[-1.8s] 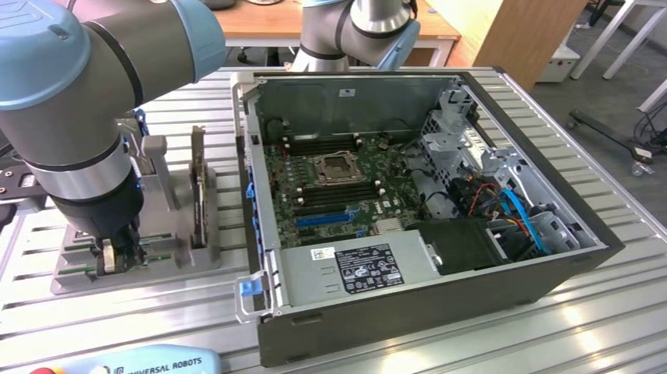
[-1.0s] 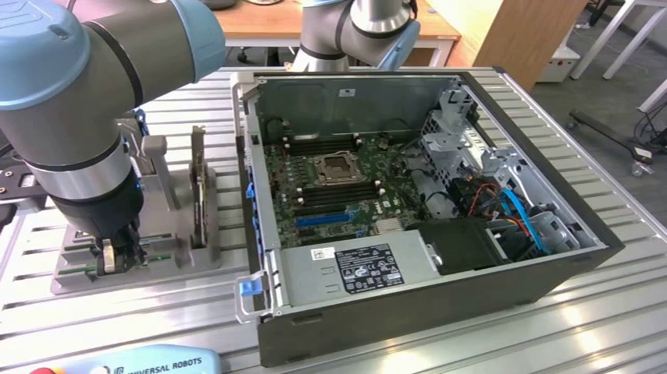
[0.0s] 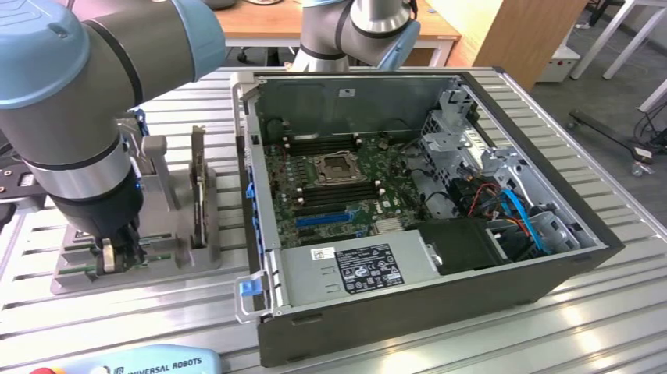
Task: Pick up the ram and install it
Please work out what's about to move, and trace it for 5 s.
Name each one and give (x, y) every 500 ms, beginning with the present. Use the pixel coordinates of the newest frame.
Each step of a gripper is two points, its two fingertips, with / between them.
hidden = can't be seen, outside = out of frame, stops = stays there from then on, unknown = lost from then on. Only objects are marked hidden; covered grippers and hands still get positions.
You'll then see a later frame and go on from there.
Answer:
green RAM stick: (114, 268) (113, 265) (113, 262) (111, 259) (108, 255) (104, 250) (101, 245) (97, 240) (94, 235) (88, 226) (82, 218)
gripper: (134, 261)/(134, 262) (132, 258)/(132, 259) (131, 255)/(131, 256) (129, 252)/(129, 253) (127, 248)/(126, 249) (124, 244)/(124, 244) (121, 238)/(121, 239) (118, 233)/(118, 234) (115, 226)/(115, 227) (111, 219)/(111, 220) (106, 211)/(106, 212)

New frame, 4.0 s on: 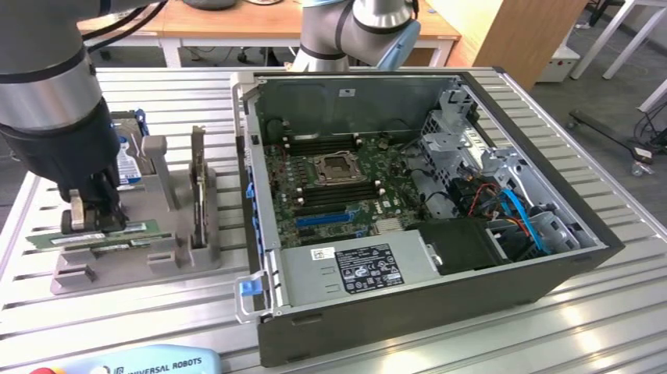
green RAM stick: (94, 235) (88, 226) (82, 218) (77, 209) (71, 201) (65, 192) (60, 183) (55, 175) (54, 170) (56, 167) (59, 165)
gripper: (115, 226)/(115, 227) (111, 219)/(111, 220) (106, 211)/(106, 212) (102, 203)/(101, 204) (96, 193)/(96, 194) (91, 182)/(90, 183) (86, 173)/(86, 174) (82, 165)/(81, 166) (77, 156)/(77, 157) (75, 152)/(75, 153) (75, 151)/(75, 153)

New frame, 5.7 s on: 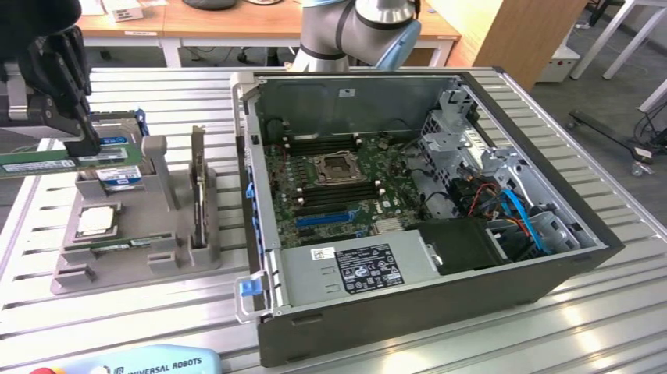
green RAM stick: (61, 161) (79, 160) (96, 159) (114, 158) (130, 156) (147, 154) (167, 154) (186, 152) (206, 151) (227, 149) (246, 148)
gripper: (89, 151)/(89, 152) (104, 150)/(104, 151) (128, 148)/(128, 149) (143, 147)/(143, 148) (160, 146)/(160, 147) (177, 145)/(177, 146) (195, 144)/(195, 145) (215, 143)/(215, 144) (233, 142)/(234, 143) (250, 140)/(250, 141) (270, 139)/(271, 140)

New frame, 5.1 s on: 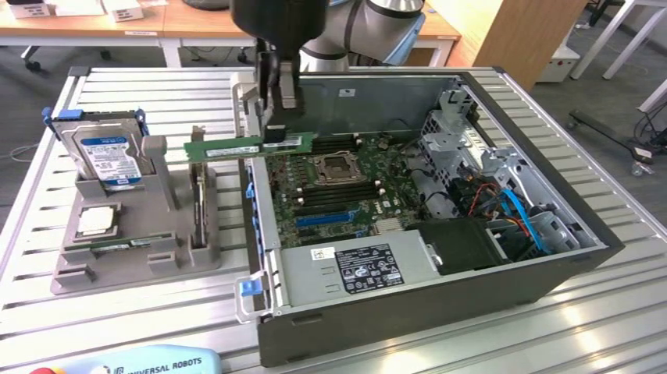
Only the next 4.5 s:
green RAM stick: (249, 148) (267, 146) (283, 145) (298, 143) (314, 143) (329, 142) (337, 141) (343, 139) (346, 138) (353, 137)
gripper: (274, 139)/(274, 140) (293, 138)/(293, 139) (309, 136)/(310, 137) (325, 135)/(325, 136) (340, 134)/(340, 135) (352, 133)/(352, 134) (360, 133)/(360, 133) (364, 132)/(365, 133) (367, 131)/(367, 132) (372, 130)/(372, 131)

